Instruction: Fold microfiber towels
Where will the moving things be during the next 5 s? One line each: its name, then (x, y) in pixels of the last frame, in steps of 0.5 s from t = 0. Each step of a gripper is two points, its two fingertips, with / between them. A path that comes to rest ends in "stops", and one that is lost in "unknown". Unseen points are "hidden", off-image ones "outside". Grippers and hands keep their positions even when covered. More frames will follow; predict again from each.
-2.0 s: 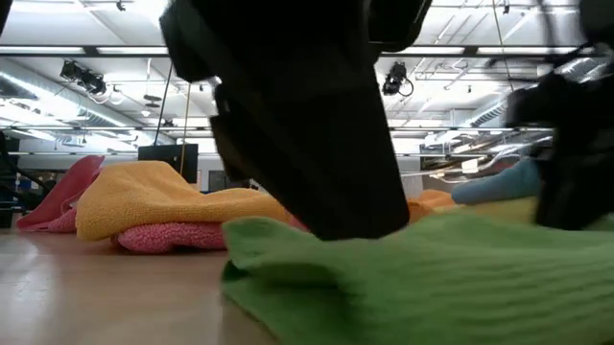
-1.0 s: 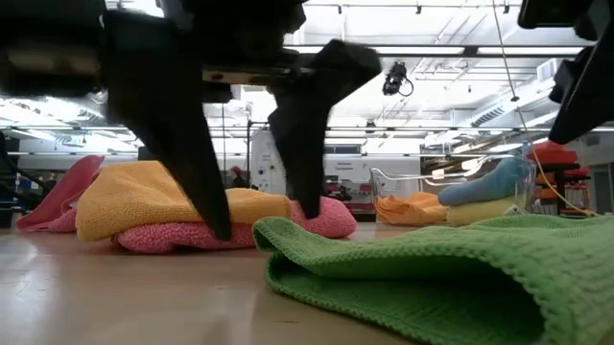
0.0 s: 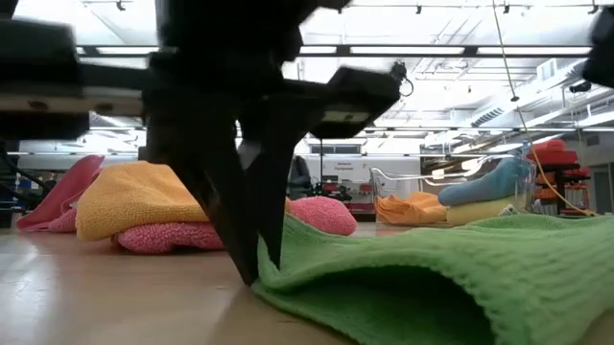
green towel: (459, 275) (475, 180) (494, 196) (510, 211) (516, 233) (516, 241) (516, 241) (516, 241) (518, 241) (521, 230) (523, 204)
robot's left gripper: (262, 295)/(257, 297) (381, 106)/(380, 105) (441, 93)/(442, 91) (454, 171)/(454, 171) (461, 205)/(462, 204) (473, 216)/(475, 218) (453, 166)/(450, 168) (432, 165)/(404, 168) (396, 244)/(353, 265) (408, 247)/(396, 256) (407, 182)/(407, 182)
robot's right gripper: outside/(602, 72) outside outside/(590, 69) outside outside outside outside outside outside outside outside

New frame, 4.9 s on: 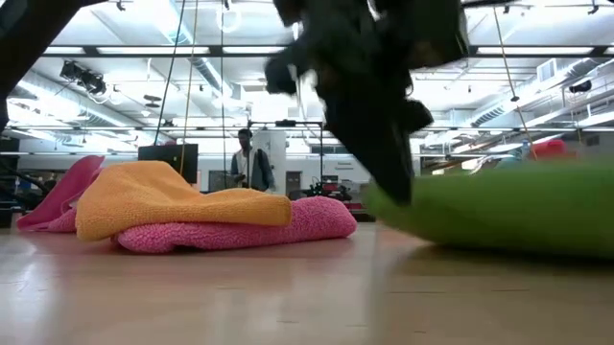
green towel: (523, 208) (523, 189) (523, 182) (523, 181) (523, 180) (527, 177) (536, 175) (552, 174) stops
robot's left gripper: (408, 206)/(407, 206) (421, 150)/(420, 149) (420, 149)/(419, 147) (418, 149)/(418, 146) (428, 147)/(425, 138) (421, 160)/(408, 118) (421, 182)/(412, 169) (408, 140)/(399, 120) (431, 149)/(436, 125) (453, 111)/(474, 64) (469, 171)/(503, 178)
robot's right gripper: outside outside/(561, 70) (601, 142)/(548, 160) (540, 198)/(518, 191) (561, 208)/(556, 206) (595, 190)/(593, 190) outside outside outside outside outside

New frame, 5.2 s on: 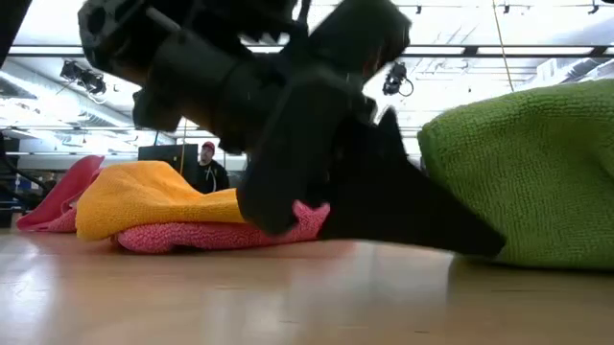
green towel: (554, 174) (560, 165) (550, 140) (543, 173) (537, 200) (535, 217) (537, 220) (536, 222) (534, 233) (530, 243) (528, 245)
robot's left gripper: (471, 213)/(502, 238) (509, 221)/(516, 224) outside (540, 70)/(544, 62) (490, 185)/(493, 180) (459, 230)/(470, 222) (461, 230)/(495, 207) (459, 234)/(491, 208) (399, 207)/(425, 169) (457, 162)/(493, 131) (444, 233)/(472, 224)
robot's right gripper: outside outside outside outside outside outside outside outside outside (585, 52)/(557, 83) outside/(601, 218)

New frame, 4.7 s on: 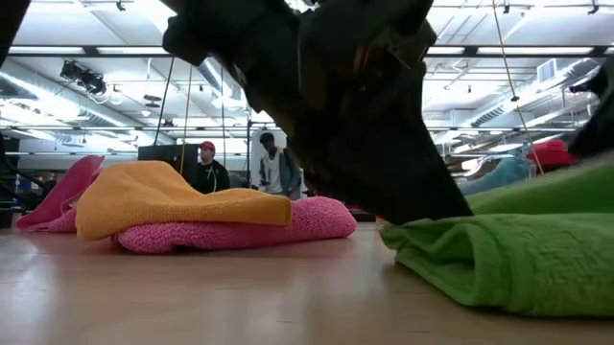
green towel: (528, 245) (528, 245) (528, 245) (528, 250) (528, 250) (528, 249) (528, 249) (527, 249) (523, 249) (523, 244) (523, 225)
robot's left gripper: (441, 232)/(472, 223) (443, 235)/(471, 225) (443, 235)/(474, 222) (439, 237)/(480, 220) (473, 204)/(524, 159) (389, 117)/(408, 63) (305, 76)/(300, 37) (322, 84)/(321, 52) (321, 82)/(319, 49) (320, 82)/(321, 47) (326, 86)/(327, 54)
robot's right gripper: (612, 135)/(576, 152) (612, 171)/(581, 173) (576, 137)/(556, 143) (597, 201)/(572, 194) (582, 142)/(561, 147) (567, 136)/(541, 173) (531, 161)/(503, 202) (538, 202)/(498, 246) (536, 260)/(499, 280) (533, 274)/(530, 275) (499, 219)/(498, 220)

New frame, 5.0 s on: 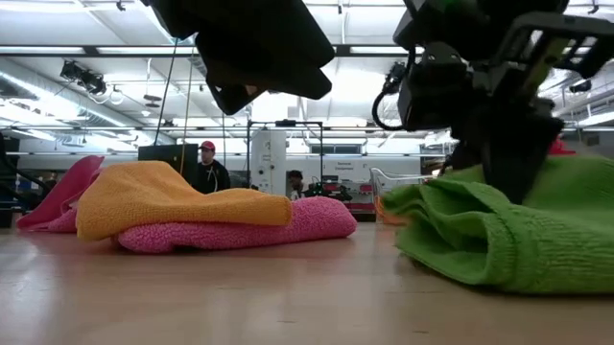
green towel: (523, 225) (510, 177) (497, 129) (465, 123) (451, 129) (464, 153) (472, 173) (473, 175) (474, 176) (477, 177) (479, 178)
robot's left gripper: (326, 86)/(327, 54) (325, 87)/(326, 55) (325, 87)/(325, 56) (329, 95)/(331, 66) (322, 116)/(323, 92) (307, 130)/(306, 111) (307, 130)/(307, 114) (305, 102)/(304, 85) (300, 105)/(297, 90) (291, 111)/(289, 97) (271, 115)/(267, 102)
robot's right gripper: (499, 219)/(498, 220) (495, 146)/(494, 148) (460, 96)/(460, 98) (424, 92)/(424, 93) (440, 109)/(440, 109) (457, 144)/(457, 144) (473, 170)/(475, 172) (478, 166)/(483, 169) (468, 130)/(474, 136) (525, 180)/(529, 181) (522, 185)/(526, 185)

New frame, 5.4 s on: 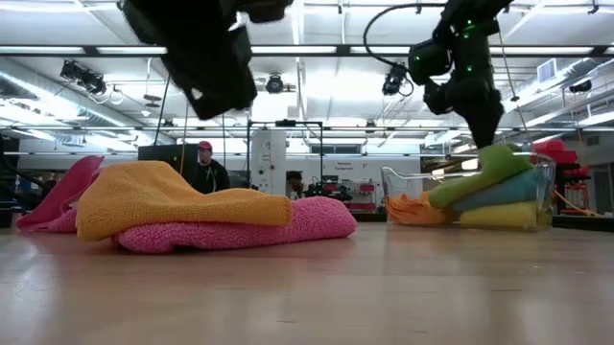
green towel: (482, 178) (484, 180) (521, 170) (518, 174) (518, 174) (534, 181) (537, 176) stops
clear plastic bin: (469, 196) (469, 196) (485, 196) (485, 196) (485, 196) (504, 196) stops
blue towel: (505, 191) (505, 191) (520, 192) (520, 195) (520, 194) (537, 199) stops
yellow towel: (505, 216) (505, 216) (522, 217) (524, 218) (524, 218) (543, 220) stops
crumpled deep orange towel: (424, 210) (424, 210) (437, 210) (438, 210) (438, 210) (453, 210) stops
light orange towel: (173, 201) (173, 201) (173, 201) (173, 201) (173, 201) (173, 201) (173, 201) (173, 201) (170, 192) (164, 169) (157, 146)
fluffy pink towel: (240, 227) (240, 227) (240, 227) (240, 227) (240, 227) (240, 227) (240, 227) (240, 227) (240, 218) (240, 195) (240, 172)
robot's left gripper: (243, 109)/(238, 95) (241, 80)/(238, 68) (229, 88)/(225, 79) (209, 100)/(206, 92) (183, 63)/(180, 56) (178, 68)/(174, 61) (159, 86)/(151, 74) (144, 102)/(133, 90) (272, 149)/(270, 136) (240, 220)/(239, 231) (266, 101)/(266, 98)
robot's right gripper: (483, 148)/(488, 151) (459, 173)/(464, 173) (524, 170)/(526, 171) (526, 190)/(528, 189) (531, 143)/(533, 146) (581, 192)/(582, 191) (509, 142)/(513, 143) (454, 111)/(461, 119) (449, 58)/(456, 72) (458, 36)/(465, 54) (473, 17)/(476, 39)

